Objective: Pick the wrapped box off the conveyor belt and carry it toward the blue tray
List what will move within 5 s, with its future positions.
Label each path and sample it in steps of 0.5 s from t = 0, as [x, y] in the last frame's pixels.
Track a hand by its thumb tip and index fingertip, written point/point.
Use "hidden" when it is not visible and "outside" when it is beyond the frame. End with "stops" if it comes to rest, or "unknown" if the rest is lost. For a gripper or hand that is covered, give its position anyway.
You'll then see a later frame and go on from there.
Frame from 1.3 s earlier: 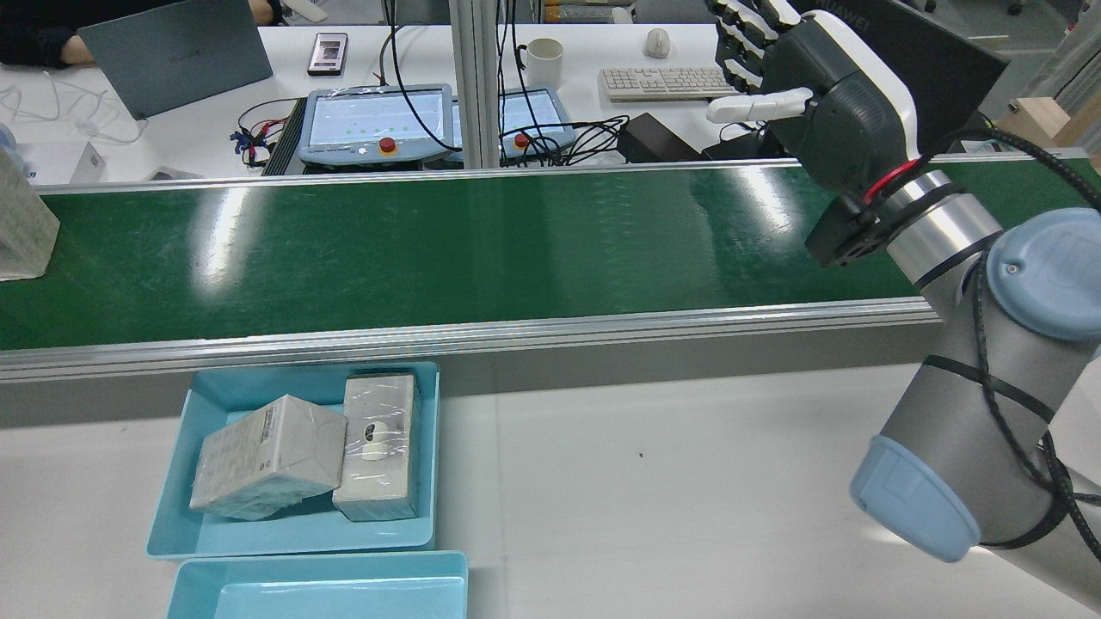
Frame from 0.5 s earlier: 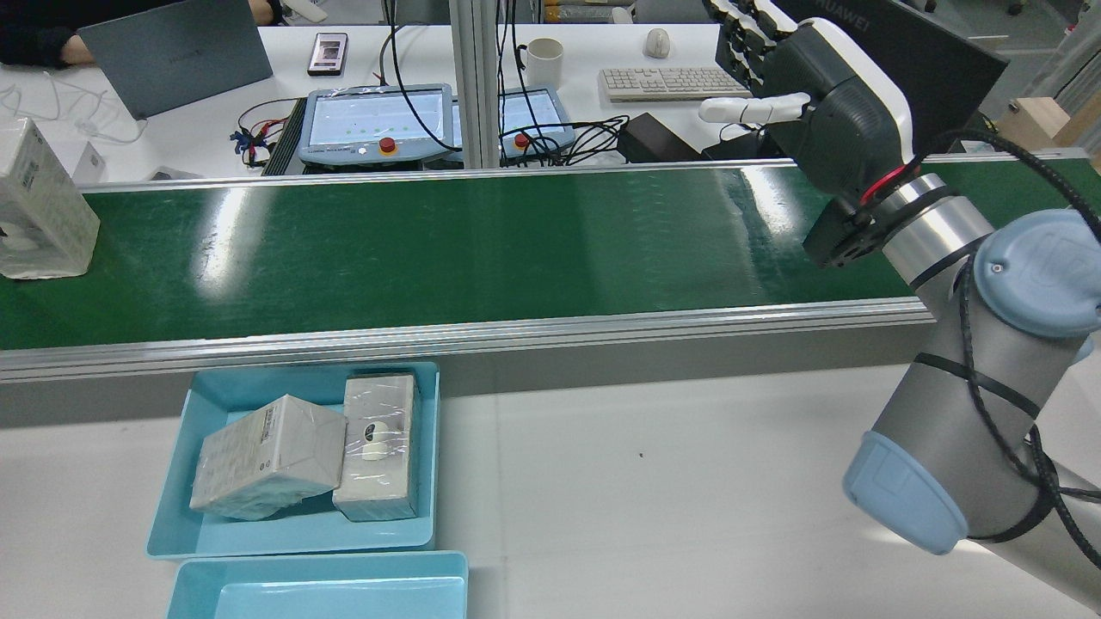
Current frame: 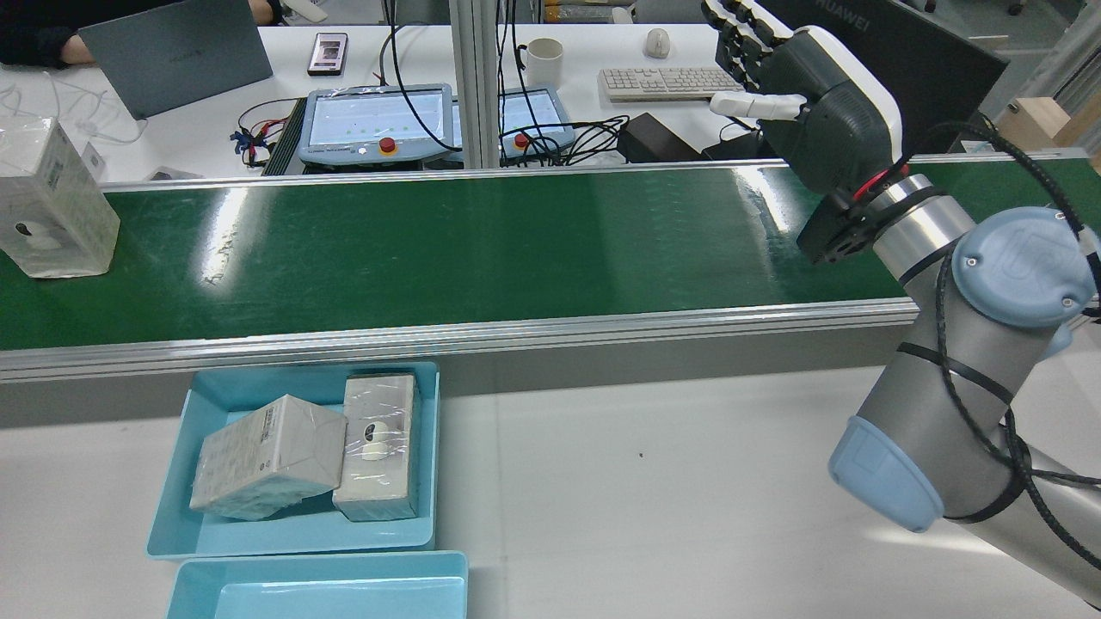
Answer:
plastic-wrapped white box: [48, 198] [73, 197] [97, 195] [122, 194] [158, 192] [191, 191] [213, 191] [248, 189] [269, 187] [289, 187] [323, 186]
five-fingered robot hand: [714, 103]/[707, 0] [705, 114]/[707, 2] [696, 125]/[707, 5] [687, 136]/[707, 7] [683, 138]/[705, 12] [677, 141]/[700, 18] [667, 145]/[685, 26] [686, 118]/[697, 0] [710, 105]/[719, 0] stops

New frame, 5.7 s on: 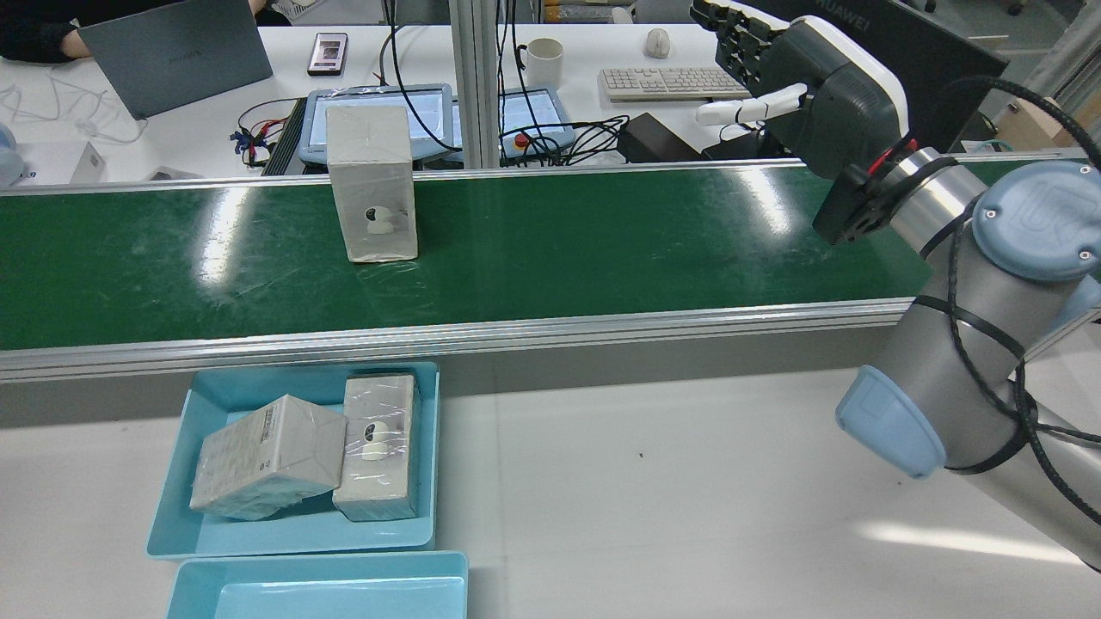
plastic-wrapped white box: [372, 184] [384, 182] [419, 181] [455, 181] [473, 179] [501, 178] [532, 177] [558, 176] [573, 175] [581, 179] [562, 198]
five-fingered robot hand: [698, 115]/[693, 0] [693, 117]/[686, 0] [697, 120]/[689, 5] [700, 124]/[691, 10] [686, 150]/[686, 51] [647, 170]/[652, 74] [602, 187]/[609, 92] [578, 193]/[582, 104] [574, 193]/[575, 110] [584, 172]/[576, 105] [569, 164]/[553, 101]

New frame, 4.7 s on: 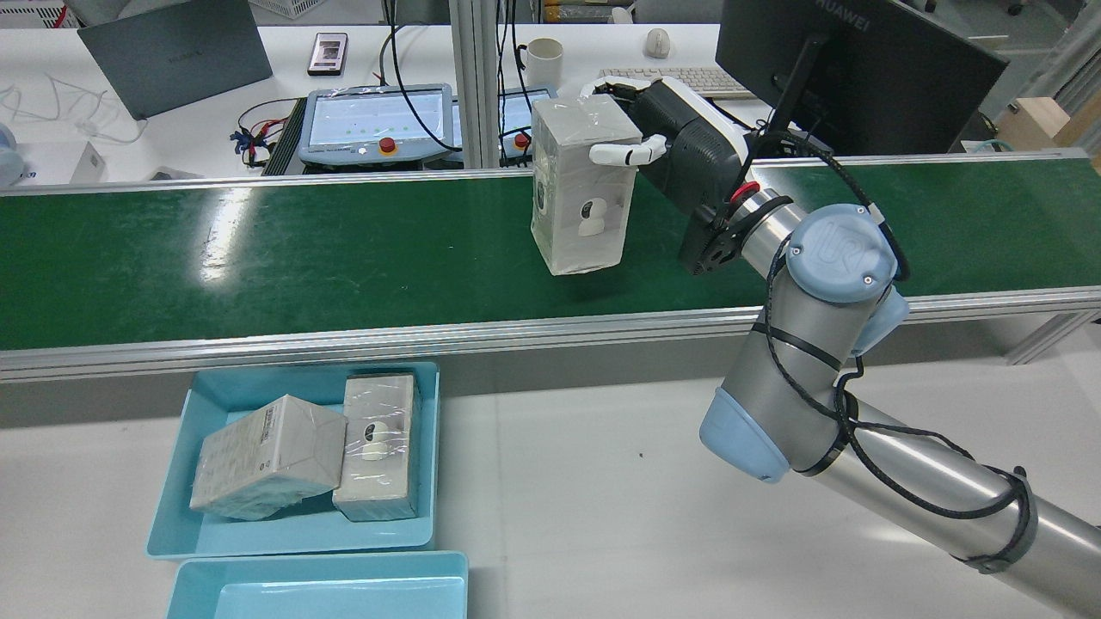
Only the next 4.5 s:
plastic-wrapped white box: [583, 182] [544, 211] [401, 330] [330, 435] [307, 490] [310, 497] [346, 570] [367, 617] stops
five-fingered robot hand: [594, 155]/[576, 98] [549, 172]/[534, 103] [375, 318]/[385, 209] [297, 452]/[314, 308] [271, 523]/[290, 360] [263, 456]/[289, 294] [311, 455]/[342, 254] [380, 426]/[406, 206] [514, 307]/[521, 114] [633, 186]/[635, 19]

